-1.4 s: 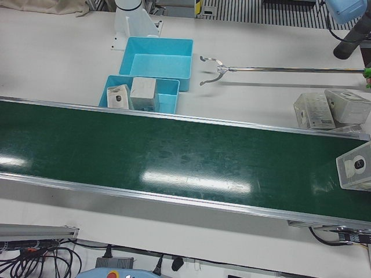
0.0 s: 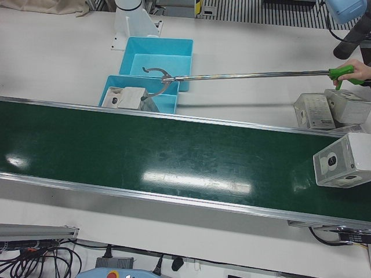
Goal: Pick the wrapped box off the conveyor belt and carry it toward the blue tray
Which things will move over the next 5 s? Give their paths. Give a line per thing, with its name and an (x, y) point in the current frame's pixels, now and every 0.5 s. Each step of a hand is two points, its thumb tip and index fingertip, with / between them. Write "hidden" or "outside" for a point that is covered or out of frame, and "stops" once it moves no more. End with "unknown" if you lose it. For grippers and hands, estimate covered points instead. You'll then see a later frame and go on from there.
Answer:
large wrapped white box: (347, 160) (336, 159) (325, 158) (314, 156) (301, 154) (288, 153) (279, 152) (269, 150) (257, 149) (244, 147) (231, 146)
reacher tool with green handle: (252, 76) (251, 82) (250, 88) (253, 91) (273, 78) (294, 65) (270, 67) (239, 71) (213, 72) (224, 70) (232, 71)
small white printed box: (138, 103) (137, 103) (136, 103) (146, 103) (200, 106) (255, 110) (268, 111) stops
small white box with camera picture: (117, 101) (117, 101) (117, 101) (117, 101) (117, 101) (117, 101) (117, 101) (117, 101) (117, 101) (121, 103) (124, 105)
human hand: (339, 78)/(334, 82) (335, 82)/(332, 83) (332, 87)/(330, 83) (329, 90)/(328, 84) outside outside (339, 65)/(331, 65) (323, 65)/(316, 66) (295, 65)/(288, 67) (307, 61)/(299, 64) (315, 61)/(308, 64)

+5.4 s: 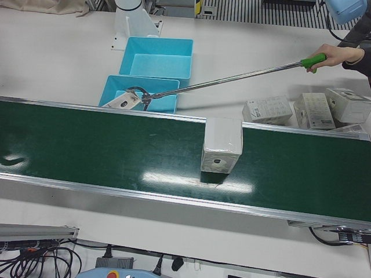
large wrapped white box: (222, 145) (209, 144) (196, 143) (185, 141) (173, 140) (162, 139) (153, 138) (143, 136) (132, 135) (121, 134) (109, 132)
reacher tool with green handle: (232, 78) (238, 70) (249, 64) (265, 60) (281, 55) (290, 53) (285, 52) (281, 52) stops
small white box with camera picture: (122, 105) (127, 90) (152, 86) (210, 97) (268, 109) (304, 116) stops
human hand: (312, 68)/(307, 69) (321, 67)/(316, 67) (331, 66)/(326, 66) (345, 67)/(339, 68) (359, 68)/(352, 70) (357, 71)/(350, 73) (331, 78)/(325, 78) (308, 83)/(303, 82) (309, 84)/(304, 83) (310, 84)/(305, 83) (312, 85)/(307, 84)

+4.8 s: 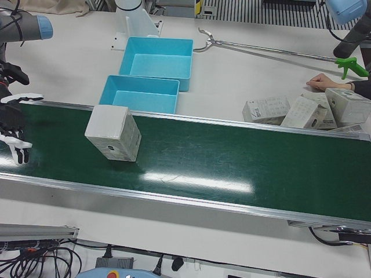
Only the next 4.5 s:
large wrapped white box: (113, 133) (102, 131) (90, 130) (80, 129) (71, 128) (63, 127) (63, 118) (72, 94) (81, 70) (87, 54)
human hand: (311, 85)/(306, 83) (314, 85)/(309, 84) (316, 85)/(313, 84) (319, 85)/(315, 84) (321, 85)/(317, 84) stops
five-fingered robot hand: (43, 97)/(32, 145) (42, 97)/(32, 146) (42, 96)/(32, 147) (48, 96)/(39, 147) (59, 98)/(51, 148) (65, 100)/(59, 148) (66, 94)/(63, 138) (74, 75)/(69, 112) (82, 56)/(76, 86) (87, 44)/(80, 68)

